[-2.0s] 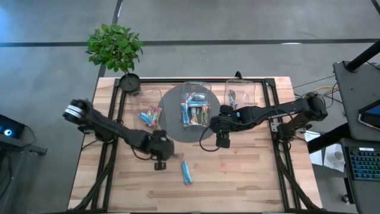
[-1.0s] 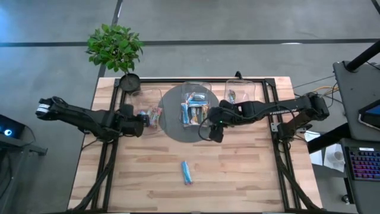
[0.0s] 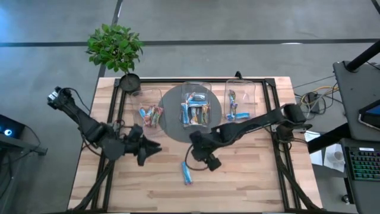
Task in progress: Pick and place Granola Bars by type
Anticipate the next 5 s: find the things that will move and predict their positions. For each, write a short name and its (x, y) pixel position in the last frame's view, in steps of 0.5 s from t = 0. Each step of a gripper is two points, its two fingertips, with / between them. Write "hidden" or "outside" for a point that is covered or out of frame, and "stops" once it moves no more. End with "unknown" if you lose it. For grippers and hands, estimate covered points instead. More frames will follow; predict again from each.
blue wrapped granola bar: (186, 172) (186, 172) (186, 172) (186, 171) (187, 166) (187, 160) (179, 145) (166, 123) (162, 117) stops
robot's left gripper: (160, 144)/(162, 147) (163, 156)/(163, 160) (162, 156)/(162, 160) (162, 152)/(163, 156) (162, 151)/(163, 155) (161, 151)/(162, 155) (149, 145)/(150, 149) (149, 138)/(151, 141) (156, 127)/(159, 129) (161, 125)/(165, 126) (162, 122)/(165, 124)
robot's right gripper: (199, 160)/(195, 153) (193, 166)/(185, 160) (187, 172)/(180, 164) (181, 167)/(186, 158) (183, 170)/(190, 162) (184, 166)/(186, 163) (170, 132)/(171, 131) (160, 115)/(160, 115) (160, 115)/(161, 114) stops

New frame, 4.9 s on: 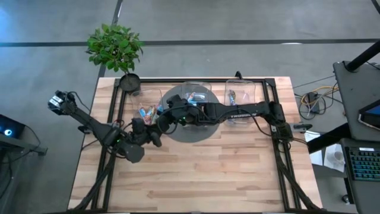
blue wrapped granola bar: (161, 115) (161, 115) (160, 117) (159, 119) (159, 120) (147, 114) (149, 114) (152, 114) (154, 114) stops
robot's left gripper: (162, 123)/(165, 124) (160, 119)/(164, 121) (161, 120)/(165, 122) (163, 122)/(167, 124) (164, 123)/(166, 124) (149, 116)/(151, 116) (147, 110)/(150, 110) (148, 111)/(154, 113) (158, 122)/(161, 127) (167, 116)/(168, 120) (158, 115)/(160, 118)
robot's right gripper: (159, 112)/(160, 112) (158, 111)/(159, 111) (157, 114)/(158, 113) (156, 118)/(157, 117) (157, 118)/(160, 116) (170, 105)/(176, 99) (177, 112)/(183, 105) (180, 113)/(186, 105) (208, 114)/(212, 105) (234, 116)/(234, 109) (240, 121)/(240, 114)

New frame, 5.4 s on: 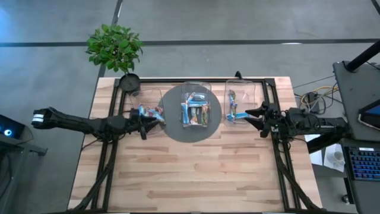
blue wrapped granola bar: (156, 116) (153, 121) (151, 125) stops
robot's left gripper: (156, 118)/(158, 121) (147, 110)/(147, 113) (145, 106)/(145, 109) (145, 106)/(145, 109) (149, 113)/(150, 119) (150, 129)/(149, 135) stops
robot's right gripper: (245, 118)/(245, 111) (244, 119)/(244, 113) (243, 119)/(244, 113) (243, 119)/(244, 113) (243, 119)/(244, 113) (243, 119)/(244, 113) (243, 119)/(244, 113) (243, 119)/(244, 113) (243, 119)/(244, 113) (249, 130)/(246, 121) (243, 133)/(241, 124)

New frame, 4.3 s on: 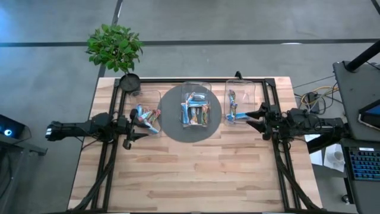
robot's right gripper: (245, 120)/(245, 114) (243, 133)/(241, 124) (243, 139)/(241, 130) (243, 138)/(240, 128) (241, 135)/(240, 126) stops

